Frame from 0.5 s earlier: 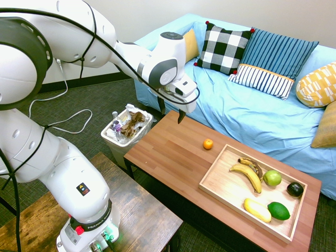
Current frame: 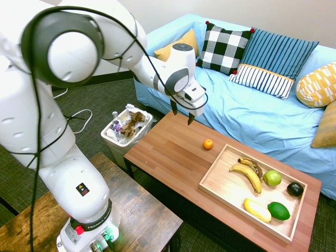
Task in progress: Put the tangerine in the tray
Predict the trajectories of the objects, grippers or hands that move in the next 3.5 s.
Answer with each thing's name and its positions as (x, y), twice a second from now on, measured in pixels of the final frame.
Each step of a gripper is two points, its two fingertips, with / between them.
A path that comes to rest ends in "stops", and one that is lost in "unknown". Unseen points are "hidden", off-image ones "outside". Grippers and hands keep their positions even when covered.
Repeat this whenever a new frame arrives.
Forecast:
orange tangerine: (208, 144) (208, 144) (208, 144) (208, 144) (208, 144) (211, 142) (226, 154) (228, 176)
gripper: (189, 122)/(176, 113) (206, 131)/(197, 121) (212, 139)/(203, 130) (212, 146)/(204, 137) (211, 148)/(204, 139) (212, 145)/(208, 140) (228, 155)/(224, 149) (231, 183)/(227, 176)

